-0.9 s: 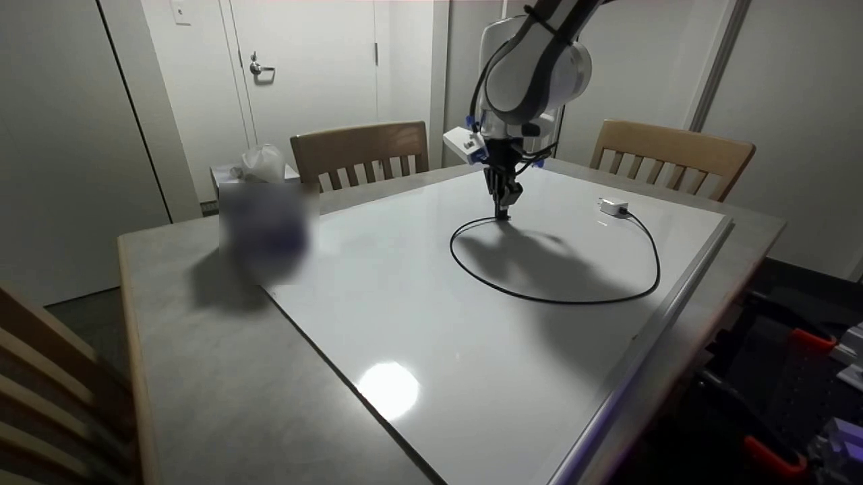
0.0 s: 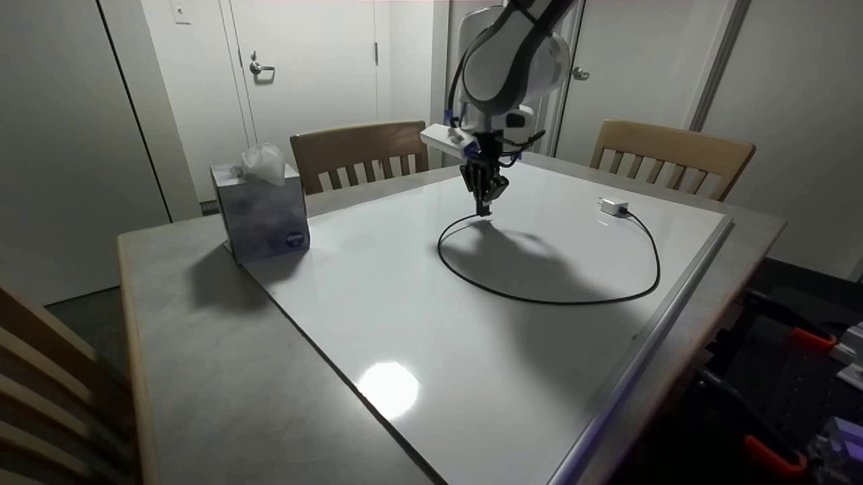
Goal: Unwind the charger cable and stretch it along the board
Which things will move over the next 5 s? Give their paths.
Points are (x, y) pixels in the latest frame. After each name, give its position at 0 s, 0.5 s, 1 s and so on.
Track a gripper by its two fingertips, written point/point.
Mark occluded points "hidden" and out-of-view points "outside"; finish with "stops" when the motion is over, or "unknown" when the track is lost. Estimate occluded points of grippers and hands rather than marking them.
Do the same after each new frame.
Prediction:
black charger cable with white plug: (554, 302) (551, 303) (545, 303) (538, 303) (536, 304) (529, 309) (526, 310) (518, 312) (514, 313) (506, 310) (498, 310)
gripper: (484, 215)/(483, 214) (476, 213)/(474, 212) (448, 205)/(446, 204) (407, 201)/(405, 200) (406, 203)/(404, 203) (385, 206)/(382, 206) (377, 201)/(375, 201) (353, 209)/(350, 209) (347, 214)/(344, 214) (316, 219)/(313, 220) (289, 247)/(286, 247)

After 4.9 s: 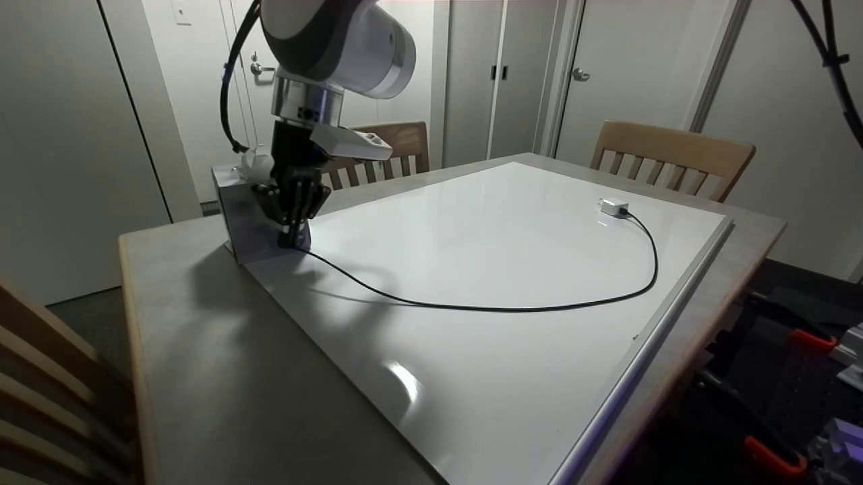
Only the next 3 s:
black charger cable with white plug: (499, 310) (495, 314) (492, 323) (489, 328) (482, 326) stops
gripper: (289, 246)/(286, 247) (286, 247)/(283, 248) (275, 267)/(272, 268) (275, 267)/(273, 268) (256, 286)/(255, 287) (244, 296)/(239, 301) (241, 264)/(219, 277)

